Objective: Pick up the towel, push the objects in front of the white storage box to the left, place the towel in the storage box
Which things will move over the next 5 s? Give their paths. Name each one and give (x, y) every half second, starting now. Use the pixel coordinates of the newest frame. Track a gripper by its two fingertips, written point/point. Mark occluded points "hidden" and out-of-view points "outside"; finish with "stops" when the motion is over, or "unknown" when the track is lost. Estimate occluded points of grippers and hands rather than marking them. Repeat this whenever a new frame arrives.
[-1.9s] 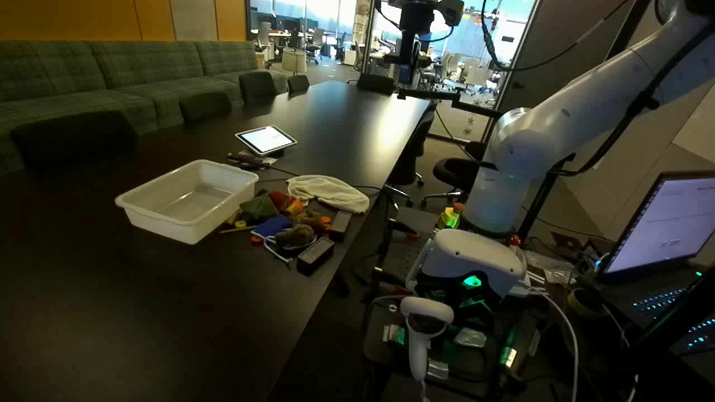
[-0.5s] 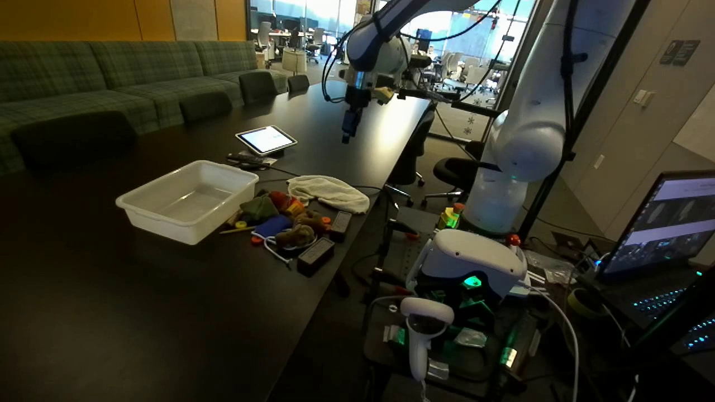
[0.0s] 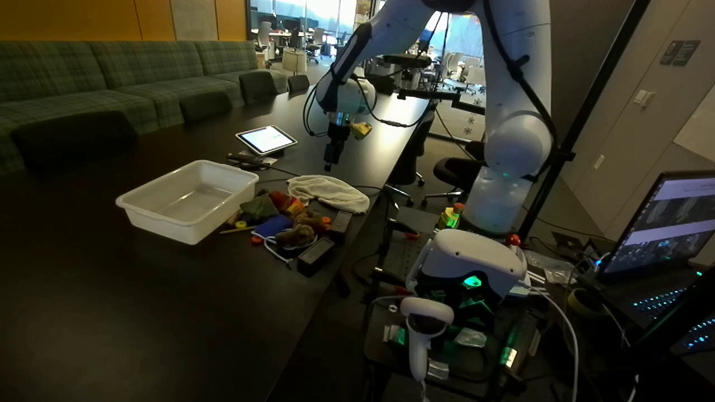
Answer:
white towel: (328, 193) (328, 193) (328, 193) (328, 193) (329, 193) (334, 188) (354, 174) (362, 180) (370, 187) (375, 194) (368, 201)
gripper: (335, 163)/(328, 170) (335, 177)/(327, 183) (337, 187)/(331, 193) (338, 196)/(333, 203) (338, 197)/(334, 202) (342, 183)/(340, 185) (364, 154)/(362, 155) (387, 158)/(387, 159) (387, 164)/(387, 166) (373, 185)/(374, 187) (362, 198)/(363, 201)

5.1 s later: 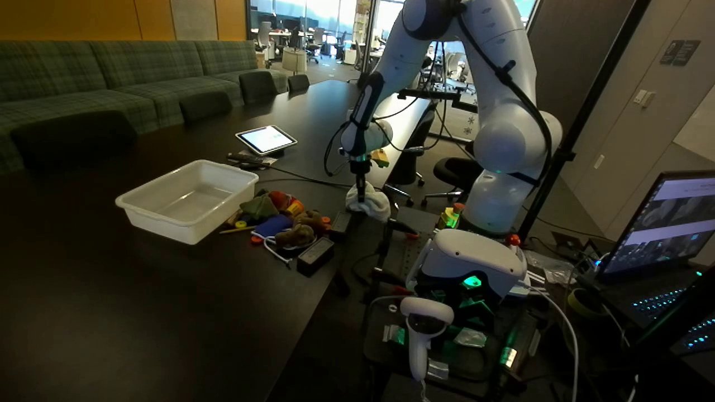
white towel: (368, 202) (359, 205) (353, 209) (349, 212) (342, 218) (332, 228) (319, 245) (303, 276) (291, 284) (277, 269) (274, 215)
brown plush animal: (299, 230) (299, 230) (299, 230) (298, 231) (290, 232) (276, 235) (259, 238) stops
blue pouch with white cord: (273, 227) (273, 227) (273, 227) (271, 227) (262, 229) (249, 230) (238, 230) stops
dark rectangular block: (341, 226) (341, 227) (341, 231) (341, 235) (338, 241) (331, 250) (317, 273) (303, 312) (294, 323) stops
dark rectangular block: (315, 256) (315, 256) (315, 256) (315, 256) (313, 260) (309, 268) (294, 294) (274, 339) (268, 355) stops
gripper: (361, 199)/(362, 202) (352, 206)/(352, 209) (346, 211)/(346, 214) (340, 215)/(340, 218) (335, 218)/(334, 221) (319, 230)/(316, 234) (306, 246)/(301, 250) (291, 278)/(285, 284) (278, 280)/(271, 285) (270, 257)/(264, 260) (278, 191)/(271, 193)

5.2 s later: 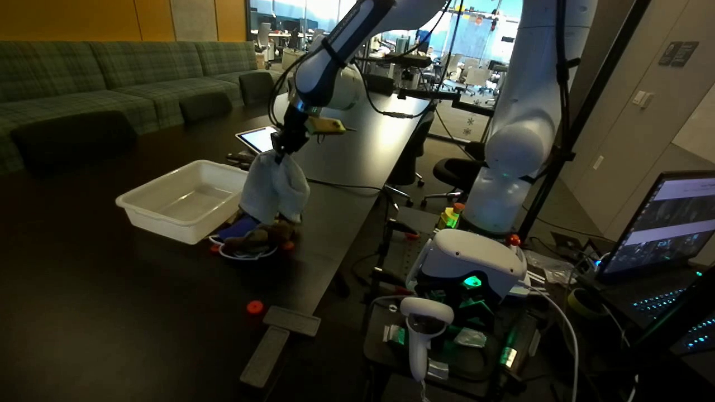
white towel: (275, 188) (283, 144) (284, 172) (286, 191) (287, 199) (287, 208) (285, 222) (279, 246) (273, 274) (266, 282) (272, 246)
brown plush animal: (258, 237) (258, 237) (258, 237) (258, 237) (258, 238) (256, 245) (249, 257) (226, 276) (199, 298) (190, 307) (190, 307)
blue pouch with white cord: (237, 230) (237, 230) (237, 230) (237, 230) (237, 230) (233, 237) (224, 248) (204, 260) (193, 263) stops
dark rectangular block: (292, 326) (292, 326) (292, 326) (292, 326) (292, 326) (292, 326) (292, 326) (292, 326) (291, 331) (288, 345) (288, 346)
dark rectangular block: (266, 360) (266, 360) (266, 360) (266, 360) (266, 360) (266, 360) (266, 360) (266, 360) (263, 364) (258, 379) (258, 380)
red plush vegetable with green leaves: (263, 205) (263, 205) (263, 205) (263, 205) (260, 208) (254, 213) (247, 222) (240, 238) (233, 257) (231, 264) (232, 264)
yellow pencil: (223, 230) (223, 230) (223, 230) (223, 230) (223, 230) (216, 236) (202, 243) (186, 246) stops
yellow and orange spool: hidden (295, 208) (295, 208) (296, 210) (298, 213) (299, 222) (298, 235) (293, 266) (285, 302) (281, 316) (275, 308)
gripper: (282, 162)/(276, 163) (289, 121)/(284, 122) (286, 151)/(281, 153) (285, 182)/(281, 184) (288, 199)/(284, 202) (284, 205)/(279, 209) (281, 219)/(276, 223) (272, 248)/(267, 253) (257, 285)/(251, 291) (242, 282)/(235, 288) (249, 232)/(243, 236)

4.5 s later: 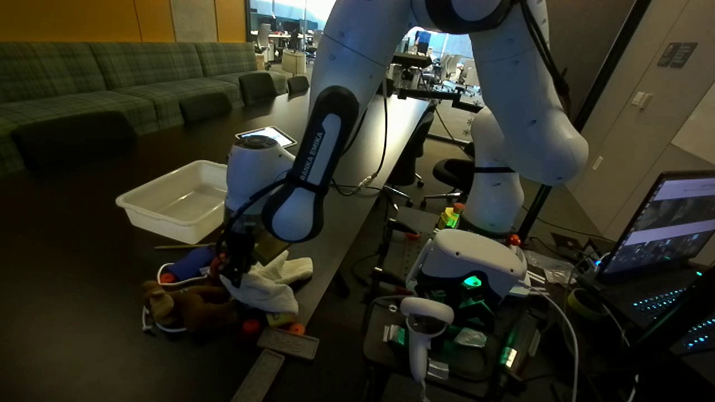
white towel: (266, 283) (272, 243) (279, 212) (288, 191) (287, 189) (283, 204) (275, 217) (259, 233) (235, 251) (224, 257) (242, 229)
brown plush animal: (190, 307) (190, 307) (190, 307) (190, 307) (190, 307) (190, 307) (190, 307) (190, 307) (177, 321) (170, 333) (168, 336)
blue pouch with white cord: (190, 265) (190, 265) (190, 265) (190, 265) (190, 265) (190, 265) (189, 265) (186, 267) (164, 287) (157, 294) (157, 295)
red plush vegetable with green leaves: (231, 265) (232, 264) (233, 264) (233, 264) (234, 264) (234, 264) (234, 264) (234, 265) (223, 282) (215, 295) (217, 293)
yellow pencil: (182, 247) (182, 247) (182, 247) (182, 247) (182, 247) (182, 247) (180, 247) (176, 247) (166, 248) stops
yellow and orange spool: (280, 317) (274, 307) stops
gripper: (241, 280)/(234, 286) (251, 228)/(245, 232) (285, 176)/(281, 179) (299, 158)/(296, 161) (286, 171)/(282, 175) (275, 196)/(272, 200) (262, 216)/(259, 221) (240, 232)/(236, 238) (217, 257)/(213, 263) (204, 262)/(199, 268) (234, 212)/(230, 217)

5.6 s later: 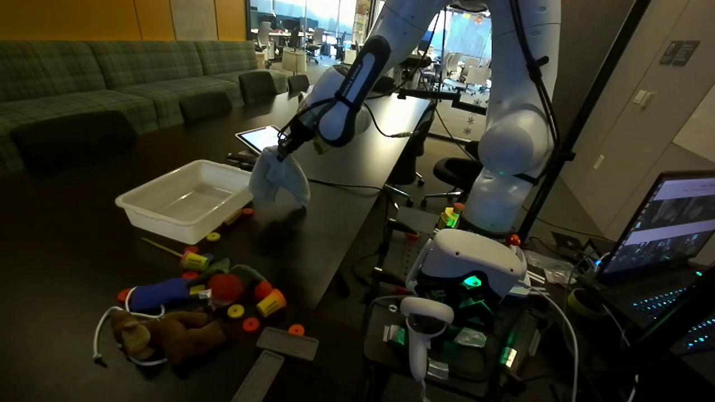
white towel: (278, 178) (287, 175) (283, 189) (282, 197) (278, 201) (267, 209) (252, 223) (229, 248) (216, 253) (183, 209) (178, 149)
yellow pencil: (164, 248) (164, 248) (164, 248) (164, 248) (164, 248) (163, 248) (158, 253) (117, 269) (79, 283) (52, 293) (48, 295)
gripper: (282, 158)/(277, 160) (291, 154)/(287, 157) (275, 178)/(270, 181) (268, 193)/(263, 196) (259, 202)/(254, 205) (245, 211)/(239, 213) (228, 225)/(222, 227) (208, 252)/(201, 256) (194, 256)/(186, 260) (176, 183)/(168, 185) (170, 109)/(161, 108)

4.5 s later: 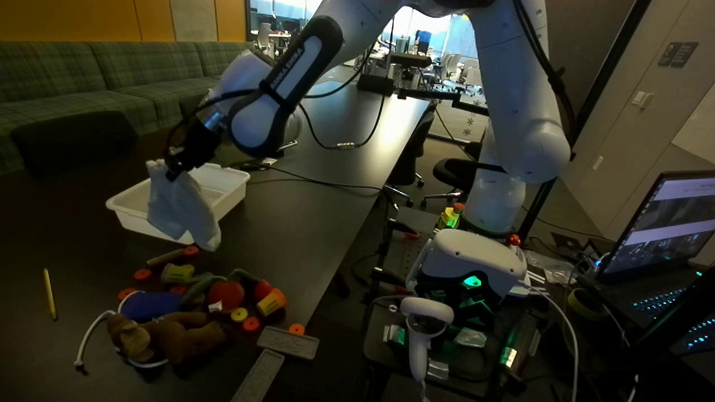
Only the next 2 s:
white towel: (181, 205) (177, 145) (179, 162) (183, 195) (183, 201)
gripper: (176, 177)/(167, 178) (170, 106)/(161, 106) (173, 116)/(160, 117) (187, 112)/(163, 115) (236, 102)/(216, 107)

